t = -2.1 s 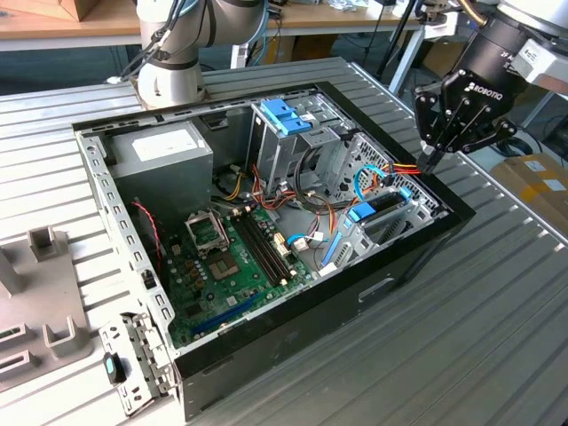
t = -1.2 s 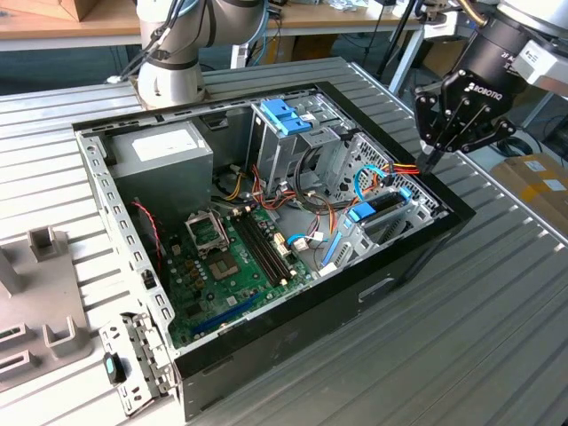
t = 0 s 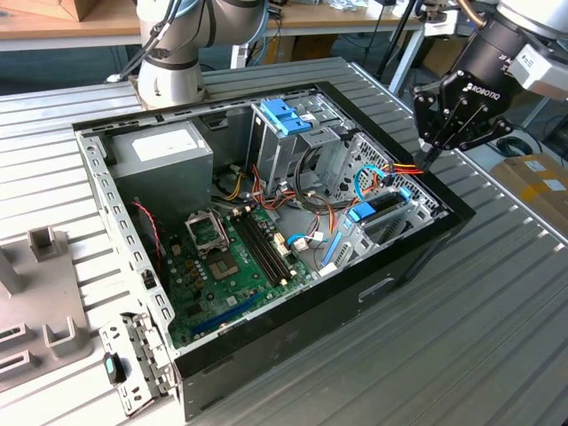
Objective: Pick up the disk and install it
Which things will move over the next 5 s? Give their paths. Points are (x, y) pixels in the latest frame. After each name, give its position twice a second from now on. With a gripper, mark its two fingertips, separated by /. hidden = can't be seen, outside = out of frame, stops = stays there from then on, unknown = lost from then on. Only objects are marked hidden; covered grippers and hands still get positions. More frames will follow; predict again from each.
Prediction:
black Robotiq gripper: (416, 163)/(422, 169) (419, 164)/(424, 169) (419, 163)/(424, 169) (417, 162)/(422, 167) (416, 161)/(424, 167) (414, 160)/(426, 168) (410, 159)/(430, 168) (409, 158)/(432, 168) (412, 158)/(435, 167) stops

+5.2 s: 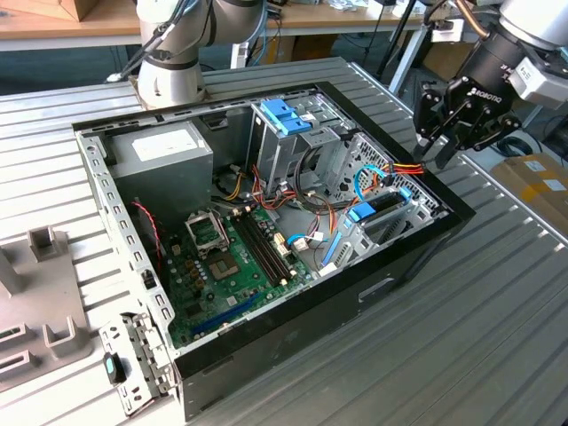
black Robotiq gripper: (416, 159)/(439, 169) (417, 160)/(440, 170) (418, 162)/(440, 170) (418, 164)/(439, 173) (417, 166)/(438, 175) (416, 167)/(437, 176) (416, 168)/(437, 176) (420, 169)/(433, 175) stops

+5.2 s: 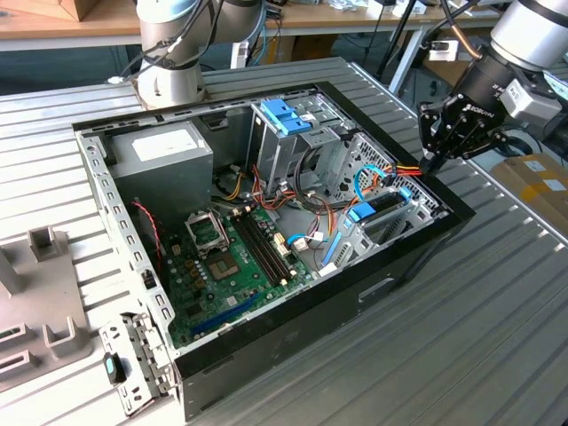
black Robotiq gripper: (423, 170)/(430, 174) (424, 168)/(430, 173) (425, 167)/(431, 171) (425, 167)/(431, 171) (423, 168)/(430, 172) (421, 169)/(427, 173) (418, 170)/(424, 174) (416, 171)/(422, 176) stops

